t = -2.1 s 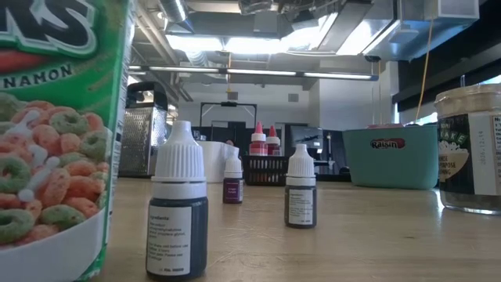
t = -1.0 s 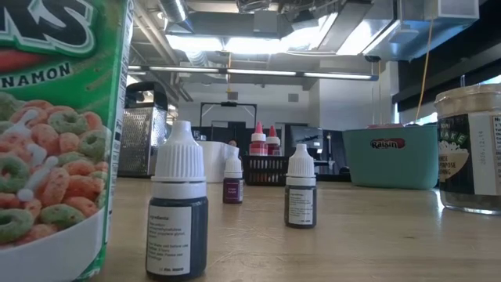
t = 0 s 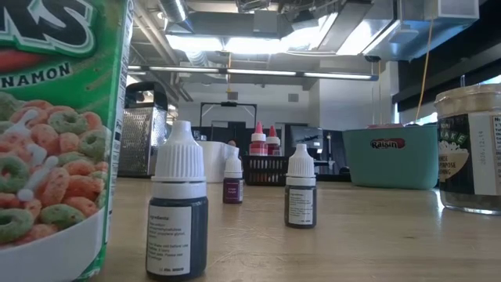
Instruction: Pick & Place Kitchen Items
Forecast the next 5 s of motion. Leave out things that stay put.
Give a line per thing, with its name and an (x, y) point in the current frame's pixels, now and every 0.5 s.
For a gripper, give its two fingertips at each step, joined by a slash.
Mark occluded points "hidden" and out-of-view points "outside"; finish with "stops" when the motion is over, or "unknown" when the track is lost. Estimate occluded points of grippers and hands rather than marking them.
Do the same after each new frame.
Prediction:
clear spice jar: (251, 2) hidden (195, 45) (188, 81) (195, 97) (201, 113) (208, 129) (206, 136) (205, 142) (207, 148) (208, 149)
robot's left gripper: outside outside (205, 15)/(206, 9) (194, 60)/(199, 56) (206, 76)/(212, 71) (217, 100)/(224, 95) (214, 110)/(222, 106) (212, 116)/(219, 113) (212, 122)/(219, 119) (213, 122)/(221, 118) (220, 86)/(222, 79)
robot's right gripper: outside (272, 23)/(270, 31) (312, 43)/(313, 37) (318, 58)/(319, 47) (318, 58)/(319, 46) (318, 58)/(319, 47) (319, 59)/(320, 48) (320, 60)/(321, 49) (320, 60)/(321, 49) (320, 60)/(321, 49) (317, 54)/(316, 46)

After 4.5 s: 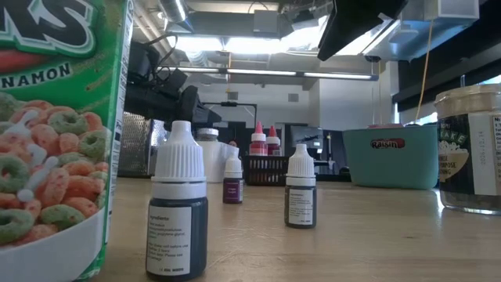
purple dropper bottle: (233, 179) (233, 179) (233, 179) (233, 179) (233, 179) (233, 179) (236, 179) (240, 180) stops
robot's left gripper: (213, 121)/(221, 117) (220, 82)/(222, 74) (212, 40)/(204, 28) (188, 50)/(183, 40) (180, 70)/(176, 62) (178, 76)/(175, 69) stops
robot's right gripper: (320, 60)/(321, 49) (316, 53)/(316, 45) (306, 7)/(293, 28) (292, 62)/(281, 74) (251, 115)/(234, 130) (244, 134)/(221, 149) (240, 142)/(215, 163) (241, 143)/(218, 168) (258, 132)/(223, 152) (252, 138)/(213, 144) (252, 150)/(218, 154)

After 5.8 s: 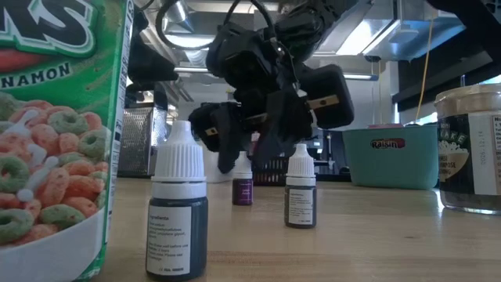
purple dropper bottle: (243, 180) (247, 162) (251, 145) (269, 129) (308, 117) (351, 99) (383, 72) (325, 95) (284, 123) (271, 142) (271, 150)
robot's left gripper: (178, 76)/(174, 68) (178, 75)/(174, 68) (178, 75)/(174, 68) (177, 77)/(174, 70) (176, 79)/(173, 72) (174, 84)/(171, 77) (174, 85)/(170, 78) (177, 78)/(173, 71) stops
robot's right gripper: (249, 163)/(218, 167) (247, 169)/(229, 173) (247, 148)/(238, 152) (266, 141)/(262, 143) (280, 132)/(280, 131) (346, 99)/(345, 98) (389, 74)/(388, 74) (315, 81)/(316, 83) (276, 116)/(278, 116) (265, 137)/(267, 137) (267, 144)/(270, 143)

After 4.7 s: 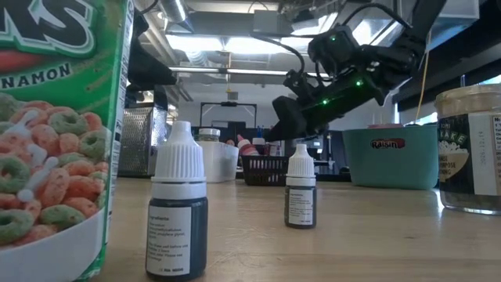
purple dropper bottle: (272, 146) (271, 152) (269, 158) hidden hidden hidden hidden hidden hidden hidden hidden
robot's left gripper: (176, 80)/(172, 74) (176, 80)/(172, 74) (176, 79)/(173, 73) (176, 79)/(173, 72) (176, 79)/(173, 73) (176, 79)/(173, 73) (176, 79)/(173, 73) (176, 79)/(173, 73) (176, 79)/(173, 73) (193, 62)/(191, 55) (229, 87)/(231, 83)
robot's right gripper: (266, 139)/(268, 139) (267, 145)/(270, 146) (268, 152)/(270, 152) (254, 159)/(257, 159) (252, 160)/(254, 160) (252, 162)/(256, 162) (252, 161)/(257, 161) (252, 158)/(257, 157) (250, 137)/(255, 138) (246, 108)/(249, 112) outside/(261, 8)

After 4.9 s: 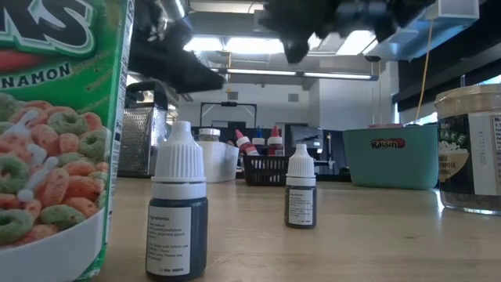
red squeeze bottle: (252, 155) (252, 155) (252, 155) (252, 155) (252, 155) (252, 155) (252, 155) (257, 154) (263, 154) stops
robot's left gripper: (221, 84)/(223, 79) (243, 115)/(246, 113) (238, 125)/(242, 122) (234, 112)/(237, 110) (223, 112)/(227, 115) (225, 121)/(229, 124) (228, 125)/(232, 128) (233, 133)/(237, 136) (240, 130)/(244, 134) (243, 129)/(247, 132) (231, 92)/(234, 92)
robot's right gripper: (261, 13)/(256, 25) outside outside outside outside outside outside outside outside outside outside

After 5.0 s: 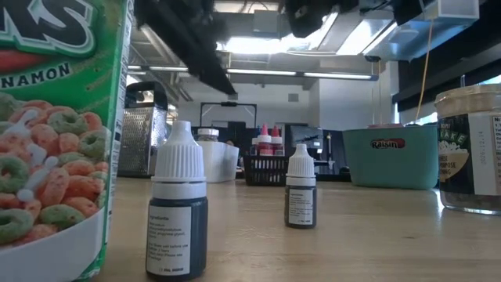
robot's left gripper: (231, 92)/(234, 92) (197, 64)/(193, 55) (189, 65)/(185, 57) (187, 64)/(183, 56) stops
robot's right gripper: outside outside outside (371, 24)/(365, 53) (446, 63)/(448, 85) (467, 62)/(464, 86) (463, 70)/(460, 94) (455, 64)/(450, 95) outside/(494, 81) outside outside

